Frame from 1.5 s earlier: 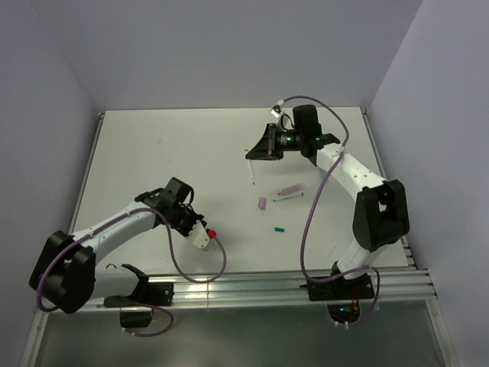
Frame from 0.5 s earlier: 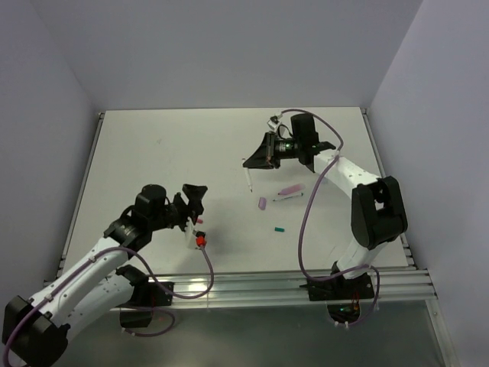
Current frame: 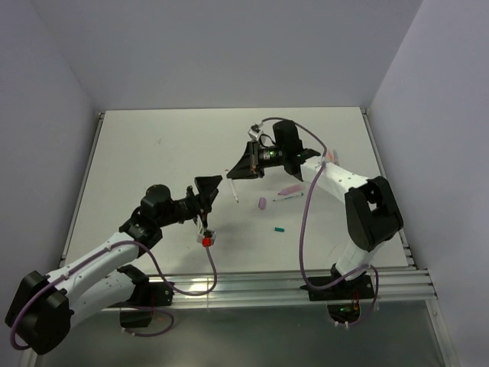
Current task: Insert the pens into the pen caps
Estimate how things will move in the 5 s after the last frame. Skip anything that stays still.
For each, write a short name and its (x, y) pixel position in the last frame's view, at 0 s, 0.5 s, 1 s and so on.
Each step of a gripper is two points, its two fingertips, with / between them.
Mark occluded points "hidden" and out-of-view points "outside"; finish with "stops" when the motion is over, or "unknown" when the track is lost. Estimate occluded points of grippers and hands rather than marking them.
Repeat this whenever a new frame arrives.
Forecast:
white pen with red tip: (232, 187) (227, 188) (222, 190) (216, 173) (210, 158) (211, 160) (219, 158) (241, 149) (260, 147) (267, 150) (267, 154)
robot's left gripper: (221, 178)/(218, 190) (236, 193)/(232, 200) (234, 196)/(233, 197) (218, 148)/(219, 150) (213, 143)/(213, 143) (215, 147)/(215, 147) (215, 146)/(215, 146) (202, 141)/(213, 149) (188, 195)/(193, 211) (199, 212)/(197, 227) (202, 216)/(201, 228)
robot's right gripper: (228, 176)/(228, 176) (223, 181)/(223, 181) (221, 168)/(228, 176) (254, 148)/(260, 137) (229, 181)/(232, 167) (214, 187)/(214, 174) (207, 183)/(207, 182) (215, 184)/(215, 184) (253, 166)/(253, 165) (261, 168)/(263, 167) (262, 172)/(264, 172)

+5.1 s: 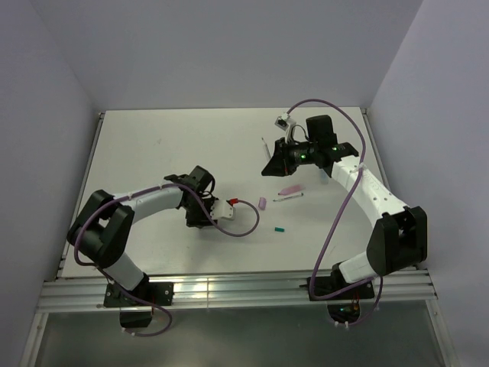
white pen with red tip: (267, 154) (267, 155) (267, 156) (267, 157) (267, 157) (243, 136) (224, 134) (213, 141) (209, 142) (206, 143) (205, 144)
red pen cap: hidden hidden hidden hidden hidden (178, 92) (185, 102) (194, 115) (193, 115) (193, 116) (194, 120)
robot's left gripper: (202, 217)/(201, 227) (203, 216)/(201, 226) (201, 217)/(200, 225) (199, 216)/(198, 223) (201, 220)/(201, 220) (182, 99)/(182, 99) (191, 99)/(191, 99) (193, 111)/(193, 111) (191, 111)/(191, 111) (192, 112)/(192, 112) (194, 118)/(194, 118)
robot's right gripper: (263, 172)/(264, 172) (263, 173)/(264, 173) (263, 174)/(264, 174) (263, 175)/(264, 174) (262, 175)/(263, 174) (243, 145)/(245, 143) (213, 148)/(214, 146) (207, 158)/(208, 155) (202, 160)/(203, 158) stops

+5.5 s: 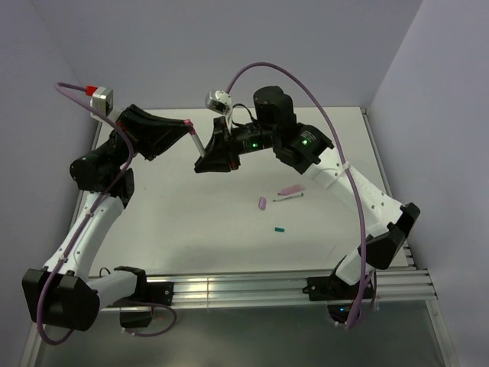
white pen with red tip: (199, 147) (197, 151) (195, 144) (194, 134) (194, 133) (193, 134) (194, 137) stops
red pen cap: (189, 127) (187, 131) (186, 124) (186, 113) (186, 113) (185, 114) (185, 117) stops
robot's left gripper: (190, 124)/(190, 124) (193, 131)/(190, 137) (194, 124)/(189, 140) (173, 99)/(179, 120) (178, 86)/(185, 98) (183, 89)/(189, 100) (189, 94)/(190, 99) (191, 102)/(191, 102) (193, 106)/(193, 112) (192, 102)/(192, 110) (191, 105)/(191, 106)
robot's right gripper: (194, 169)/(194, 167) (192, 176)/(191, 173) (188, 169)/(188, 167) (186, 155)/(187, 152) (187, 155)/(188, 153) (187, 157)/(187, 155) (187, 157)/(188, 155) (189, 161)/(189, 159) stops

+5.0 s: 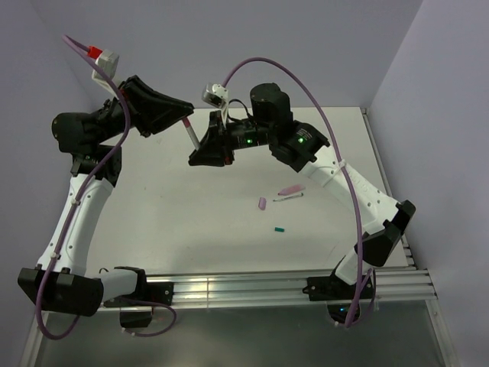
white pen with red tip: (195, 140) (194, 139) (196, 141) (198, 144) (201, 153) (201, 159) (201, 163) (204, 162) (205, 159) (207, 167) (206, 172)
red pen cap: (185, 119) (185, 119) (186, 122) (188, 125) (189, 136) (189, 141) (187, 146) (189, 146) (192, 144) (192, 152) (190, 155)
robot's left gripper: (191, 105)/(191, 107) (192, 105)/(192, 106) (193, 108)/(194, 109) (195, 113)/(195, 114) (195, 123)/(195, 124) (193, 128)/(193, 129) (192, 133)/(192, 134) (194, 134)/(193, 135) (196, 132)/(197, 133) (197, 140)/(197, 141) (194, 143)/(194, 145)
robot's right gripper: (188, 161)/(189, 159) (188, 160)/(189, 157) (192, 161)/(193, 159) (194, 166)/(195, 163) (200, 173)/(201, 171) (199, 179)/(199, 178) (200, 185)/(200, 183) (204, 181)/(204, 179) (206, 177)/(207, 176) (208, 186)/(209, 184) (206, 191)/(206, 190)

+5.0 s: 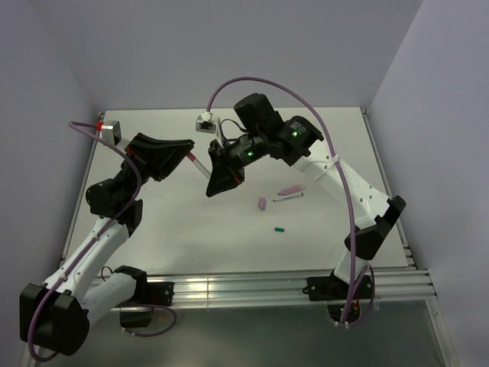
white pen with red tip: (206, 172) (207, 172) (210, 167) (208, 164) (208, 162) (210, 168) (217, 192) (214, 191) (213, 185) stops
red pen cap: (190, 155) (192, 156) (195, 152) (194, 149) (196, 147) (199, 153) (209, 176) (206, 174) (206, 168) stops
robot's left gripper: (194, 143)/(194, 145) (197, 143)/(196, 145) (200, 141)/(200, 142) (200, 137)/(200, 138) (201, 135)/(201, 135) (210, 148)/(210, 148) (218, 171)/(217, 171) (213, 164)/(212, 164) (213, 159)/(212, 159) stops
robot's right gripper: (206, 191)/(206, 190) (207, 191)/(208, 189) (211, 184)/(212, 182) (210, 181)/(211, 180) (209, 181)/(210, 179) (201, 171)/(204, 166) (199, 152)/(205, 137) (218, 169)/(223, 158) (216, 185)/(219, 176) (210, 185)/(213, 180) (208, 185)/(209, 184)

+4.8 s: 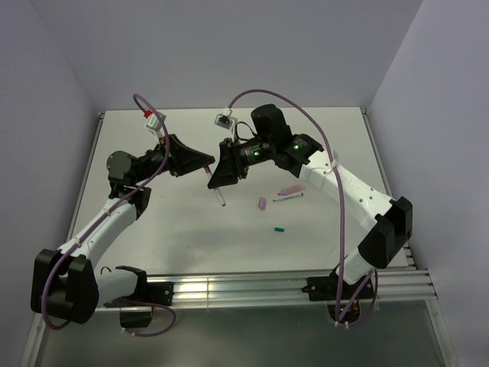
white pen with red tip: (214, 184) (221, 182) (250, 173) (300, 156) (314, 162) (319, 167) stops
red pen cap: (206, 167) (214, 166) (244, 158) (297, 144) hidden hidden hidden hidden hidden hidden hidden
robot's left gripper: (213, 158)/(213, 158) (213, 155)/(212, 157) (173, 115)/(183, 117) (159, 131)/(178, 129) (160, 139)/(180, 136) (162, 138)/(180, 135) (162, 139)/(181, 136) (174, 142)/(188, 146) (182, 146)/(192, 151) (183, 148)/(193, 152) (184, 150)/(193, 154)
robot's right gripper: (208, 186)/(210, 182) (210, 186)/(210, 185) (255, 164)/(256, 163) (297, 158)/(299, 158) (313, 161)/(314, 161) (318, 166)/(320, 166) (313, 168)/(325, 169) (307, 153)/(316, 144) (290, 194)/(289, 184) (292, 203)/(291, 194) (292, 202)/(291, 195)

